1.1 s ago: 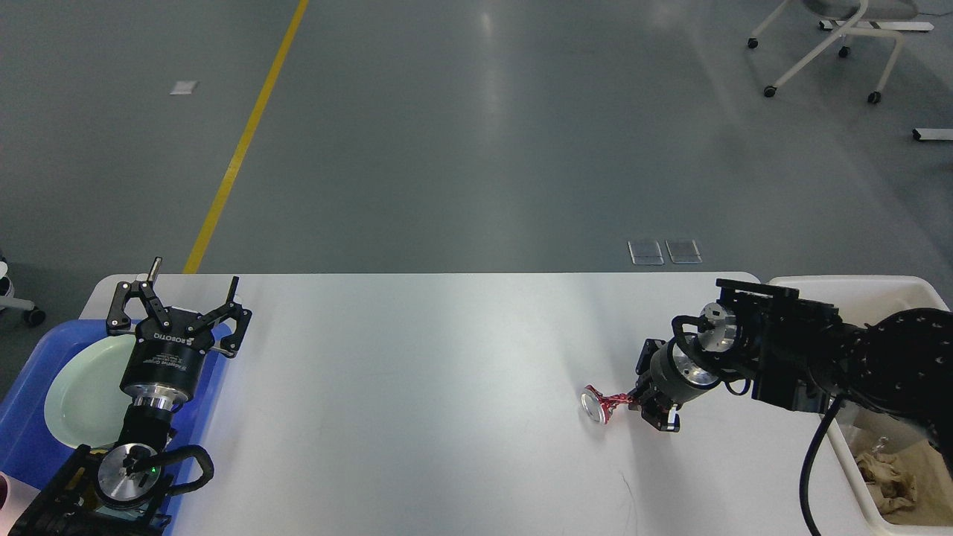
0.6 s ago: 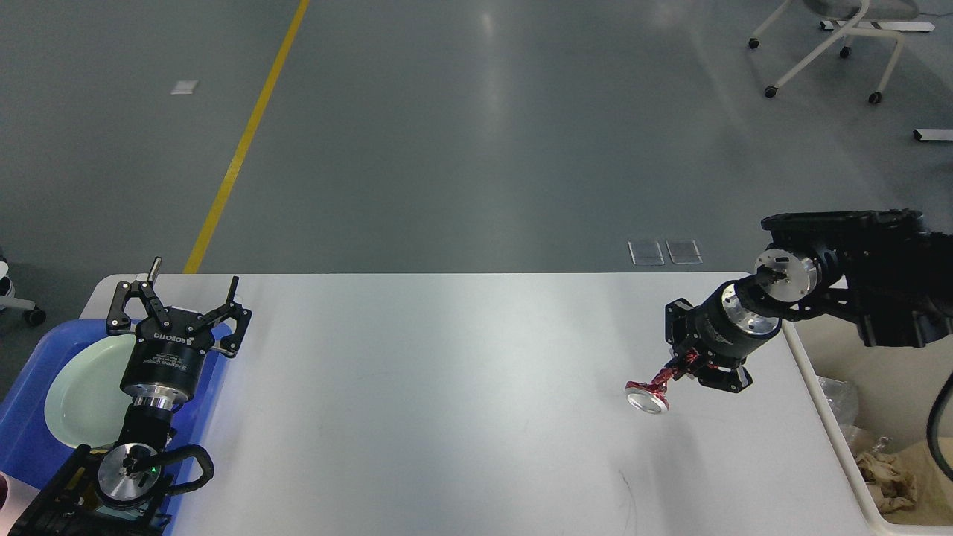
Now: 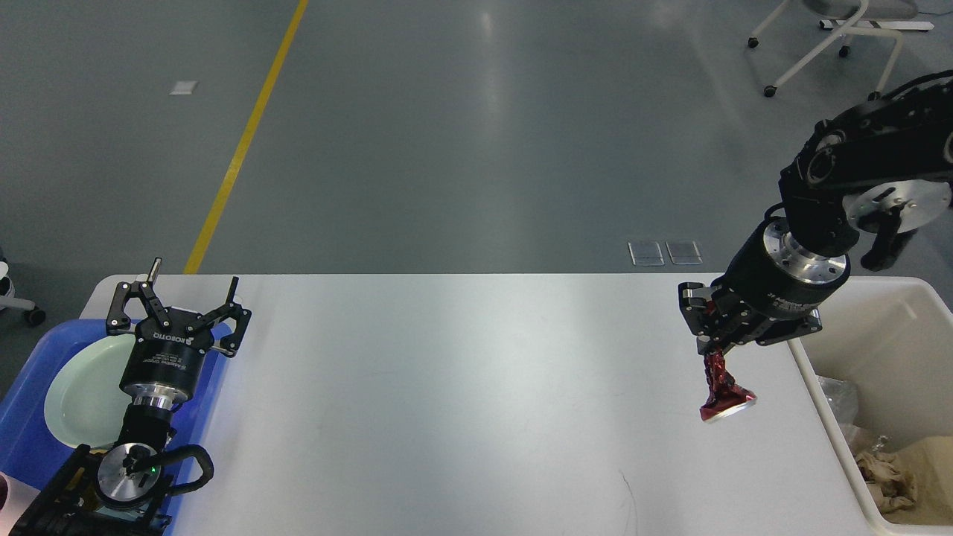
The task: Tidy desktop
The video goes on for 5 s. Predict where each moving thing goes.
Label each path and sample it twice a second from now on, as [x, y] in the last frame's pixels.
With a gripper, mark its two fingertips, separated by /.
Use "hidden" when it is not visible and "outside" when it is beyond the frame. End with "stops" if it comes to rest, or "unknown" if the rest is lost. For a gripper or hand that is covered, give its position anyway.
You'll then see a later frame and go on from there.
crushed red can: [724, 387] [733, 387] [840, 375] [884, 417] [920, 452] [901, 441] [881, 428] [874, 420] [870, 423] [866, 425] hidden
robot's right gripper: [712, 349]/[712, 349] [718, 344]/[718, 344] [842, 343]/[842, 343] [927, 409]/[927, 409] [937, 448]/[937, 448] [929, 460]/[929, 460] [915, 420]/outside [926, 396]/outside [881, 239]/[863, 296] [827, 158]/[771, 205] [824, 242]/[770, 278]

